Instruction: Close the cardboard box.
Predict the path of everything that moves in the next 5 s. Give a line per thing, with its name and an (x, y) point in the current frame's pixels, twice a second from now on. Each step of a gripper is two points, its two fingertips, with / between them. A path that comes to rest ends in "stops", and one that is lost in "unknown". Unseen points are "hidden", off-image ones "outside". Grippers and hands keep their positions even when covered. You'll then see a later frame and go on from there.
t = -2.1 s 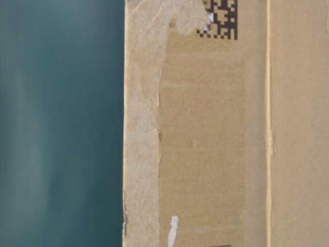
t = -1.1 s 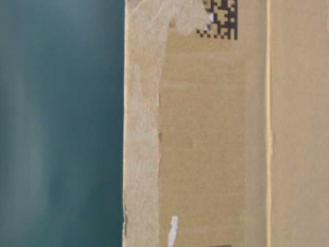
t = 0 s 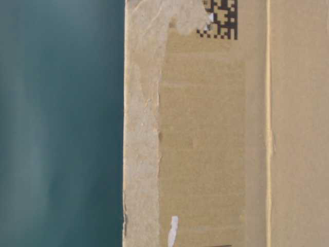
cardboard box: (226, 123) (226, 123) (226, 123) (226, 123) (226, 123) (226, 123) (226, 123) (226, 123) (227, 123) (230, 124) (239, 126)
left gripper: outside outside outside (198, 154)/(200, 157) (206, 146)/(209, 149) (213, 142)/(215, 144) (216, 143)/(218, 146) (217, 145)/(220, 147) (218, 145)/(221, 148) (214, 142)/(217, 145) (202, 133)/(206, 136)
right gripper: outside (167, 64)/(171, 61) (208, 64)/(212, 61) (208, 64)/(212, 61) (208, 64)/(212, 61) (198, 67)/(202, 64) (118, 44)/(125, 41) outside outside (176, 16)/(184, 14) (201, 34)/(209, 32)

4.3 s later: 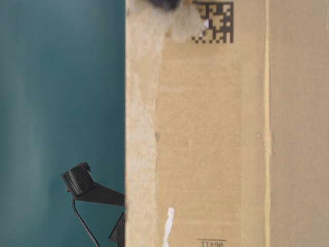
cardboard box: (227, 123) (236, 126) (245, 128) (249, 129) (248, 129) (248, 129) (243, 129) (241, 129) (251, 128) (260, 127) (267, 126)
left gripper: (218, 145)/(221, 148) (206, 136)/(210, 139) (194, 127)/(199, 130) (183, 131)/(188, 134) (174, 142)/(177, 145) (164, 153)/(166, 156) (156, 156)/(158, 160) (155, 160)/(157, 164) (178, 171)/(180, 175) (200, 181)/(203, 185) (218, 191)/(221, 195)
right gripper: (167, 10)/(175, 8) (192, 28)/(200, 26) (218, 46)/(226, 43) (228, 53)/(235, 50) (227, 53)/(235, 50) (227, 53)/(235, 50) (227, 54)/(234, 51) (225, 55)/(233, 51) (222, 57)/(229, 53) (219, 59)/(226, 55) (216, 61)/(223, 57)

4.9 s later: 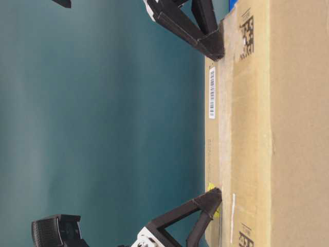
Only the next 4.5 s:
left gripper: (217, 189)/(221, 193) (218, 198)/(223, 201) (219, 207)/(225, 210) (219, 213)/(226, 216) (219, 212)/(227, 214) stops

